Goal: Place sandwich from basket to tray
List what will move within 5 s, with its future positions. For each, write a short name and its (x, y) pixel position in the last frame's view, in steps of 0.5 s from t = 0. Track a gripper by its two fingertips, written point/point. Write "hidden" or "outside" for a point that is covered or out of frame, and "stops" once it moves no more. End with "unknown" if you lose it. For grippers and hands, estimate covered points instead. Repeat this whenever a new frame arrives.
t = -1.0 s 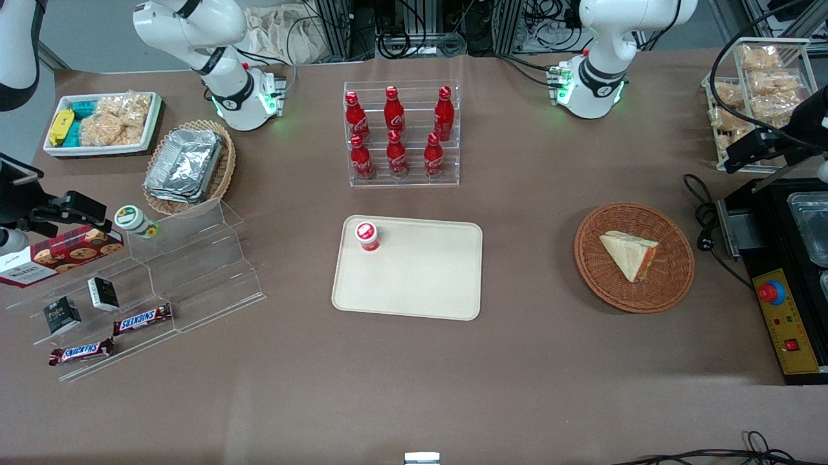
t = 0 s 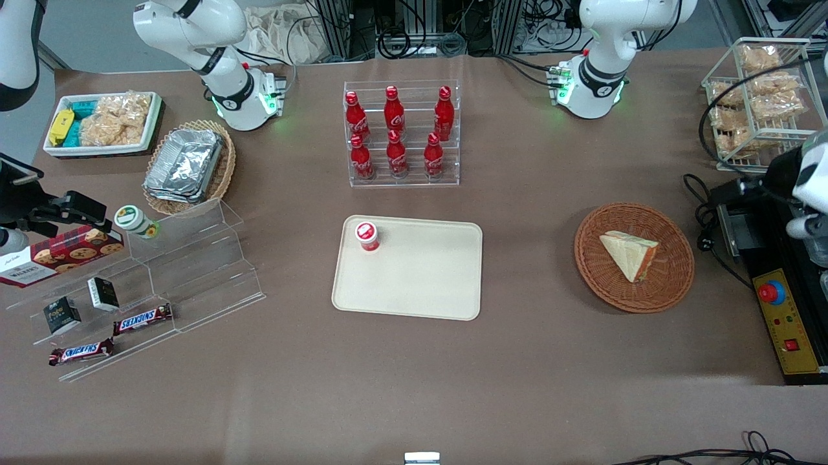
triangular sandwich: (630, 253) (630, 253) (630, 253) (630, 253) (637, 251) (636, 231) (591, 190) hidden hidden hidden hidden
gripper: (711, 214)/(757, 206) (675, 245)/(712, 236) (646, 259)/(678, 249) (631, 263)/(656, 254) (644, 264)/(651, 262) (673, 231)/(680, 229) (622, 183)/(632, 182) (524, 199)/(533, 199) (481, 250)/(488, 250) (464, 267)/(472, 267) (451, 279)/(480, 276)

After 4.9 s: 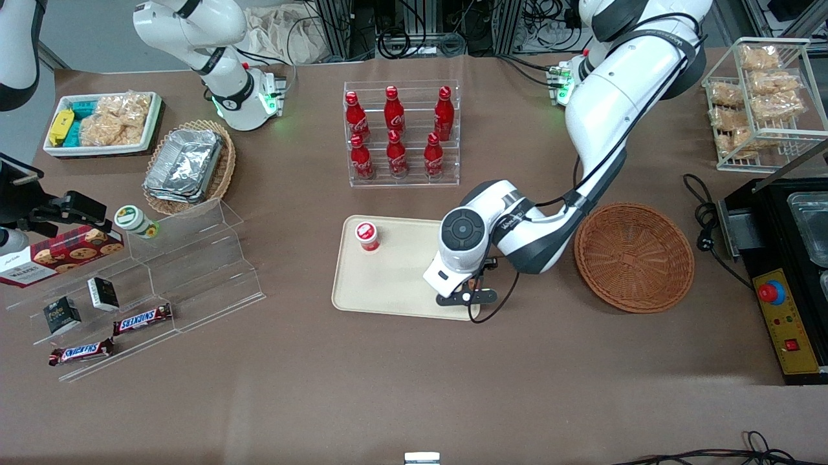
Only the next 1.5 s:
gripper: (453, 277)/(477, 275) (476, 275)/(516, 262) (561, 251)/(606, 232) (654, 223)/(706, 210)

